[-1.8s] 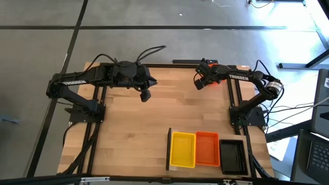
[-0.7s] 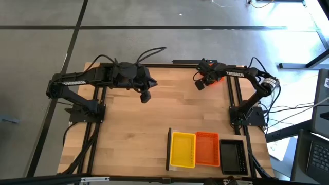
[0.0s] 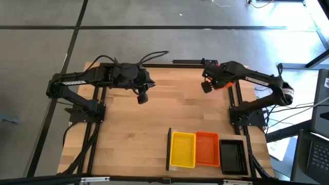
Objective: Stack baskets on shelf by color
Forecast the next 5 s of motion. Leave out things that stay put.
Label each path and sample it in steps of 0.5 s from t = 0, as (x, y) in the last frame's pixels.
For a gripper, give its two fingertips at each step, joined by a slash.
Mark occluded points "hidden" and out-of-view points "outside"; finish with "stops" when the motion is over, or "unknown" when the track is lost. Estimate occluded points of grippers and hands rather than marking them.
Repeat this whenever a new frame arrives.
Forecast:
orange plastic basket: (220, 77) (212, 91) (204, 105) (201, 119) (205, 132) (211, 146) (210, 150) (207, 147) stops
robot's left gripper: (155, 83)/(156, 84) (154, 83)/(154, 85) (155, 84)/(155, 86) (160, 84)/(160, 86) (160, 84)/(160, 86) (160, 84)/(160, 86) (161, 83)/(161, 85) (161, 84)/(161, 86) (161, 87)/(161, 89) stops
robot's right gripper: (215, 85)/(215, 85) (208, 95)/(208, 95) (210, 108)/(210, 108) (219, 125)/(219, 125) (221, 130)/(221, 130) (220, 139)/(220, 139) (222, 143)/(222, 143) (217, 140)/(217, 140) (218, 140)/(217, 140) (220, 141)/(217, 141) (213, 127)/(213, 127)

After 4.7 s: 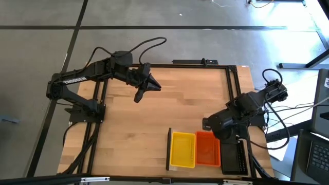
robot's left gripper: (161, 87)/(161, 89) (159, 91)/(159, 93) (144, 83)/(144, 83) (126, 82)/(126, 82) (111, 86)/(111, 86) (110, 91)/(110, 91) (115, 92)/(115, 92) (125, 96)/(125, 96) (130, 100)/(130, 100) stops
robot's right gripper: (218, 139)/(216, 138) (216, 120)/(216, 120) (228, 98)/(228, 98) (231, 98)/(231, 98) (234, 99)/(234, 99) (229, 98)/(229, 98) (227, 97)/(227, 97) (215, 102)/(215, 102) (208, 106)/(208, 106) stops

